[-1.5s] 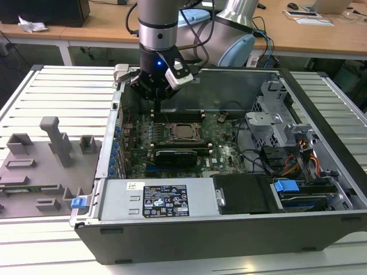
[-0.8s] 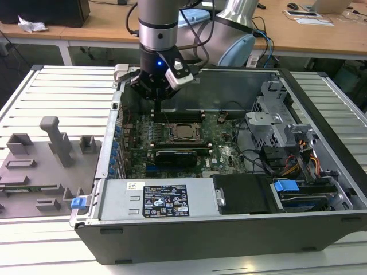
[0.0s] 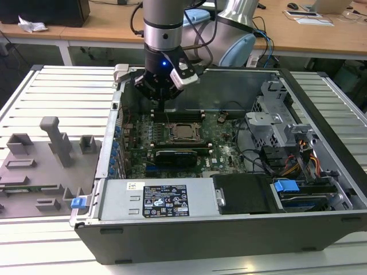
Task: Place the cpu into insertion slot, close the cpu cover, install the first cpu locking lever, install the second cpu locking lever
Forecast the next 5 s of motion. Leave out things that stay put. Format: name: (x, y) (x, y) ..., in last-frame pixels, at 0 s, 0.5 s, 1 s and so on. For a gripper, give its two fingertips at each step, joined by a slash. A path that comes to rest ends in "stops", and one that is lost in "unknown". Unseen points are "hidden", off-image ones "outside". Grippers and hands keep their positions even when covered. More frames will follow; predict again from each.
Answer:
first metal CPU locking lever: (167, 117) (169, 118) (172, 118) (174, 118) (176, 119) (176, 119) (177, 119) (178, 119) (179, 119) stops
gripper: (161, 111)/(160, 111) (165, 111)/(165, 111) (169, 112)/(168, 112) (178, 113)/(177, 113) (179, 112)/(179, 112) (179, 114)/(179, 114) (180, 113)/(180, 113) (182, 114)/(182, 114) (184, 114)/(183, 114) stops

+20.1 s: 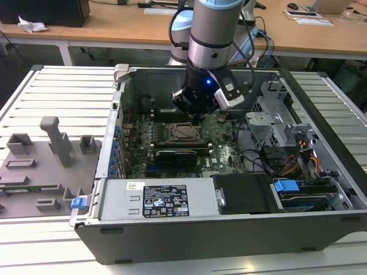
gripper: (195, 124)/(195, 124) (195, 126)/(195, 126) (196, 129)/(195, 129) (195, 131)/(195, 131) (192, 131)/(192, 131) (189, 131)/(189, 131) (189, 131)/(188, 131) (185, 131)/(185, 131) (182, 132)/(181, 132) (181, 134)/(181, 134) (179, 135)/(179, 135)

